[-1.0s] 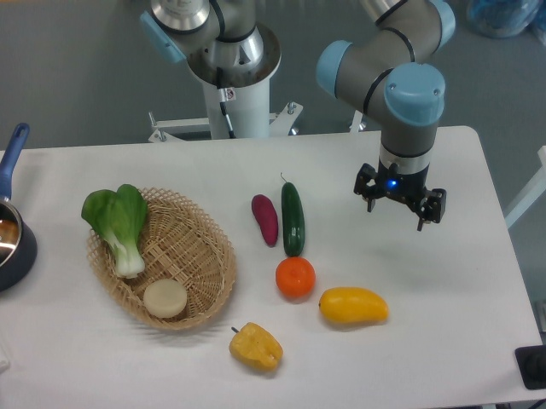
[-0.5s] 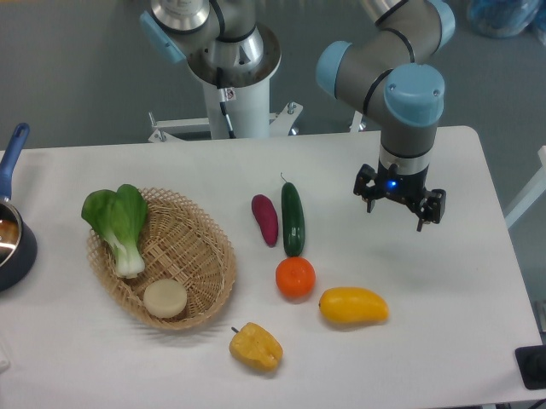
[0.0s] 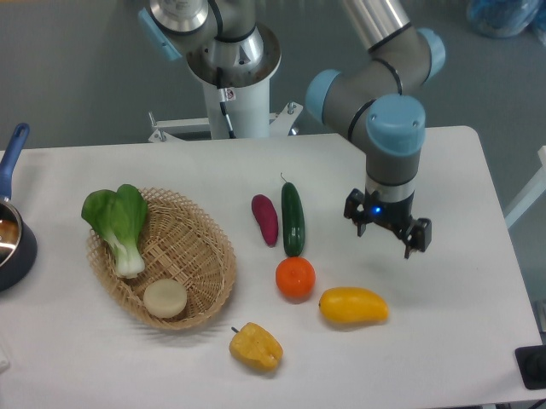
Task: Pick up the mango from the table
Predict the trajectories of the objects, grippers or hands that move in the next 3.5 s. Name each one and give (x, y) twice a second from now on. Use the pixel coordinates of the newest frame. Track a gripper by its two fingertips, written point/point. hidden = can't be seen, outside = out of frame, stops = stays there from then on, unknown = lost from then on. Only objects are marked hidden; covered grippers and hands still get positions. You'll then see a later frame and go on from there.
yellow mango: (353, 306) (353, 306) (353, 306) (353, 306) (353, 305) (357, 299) (374, 280) (394, 261)
gripper: (408, 250)/(364, 231) (385, 290)/(349, 260) (385, 308)/(352, 275) (364, 315)/(335, 280) (355, 322)/(327, 287) (352, 316)/(333, 293) (367, 300)/(345, 281) (405, 276)/(377, 266)

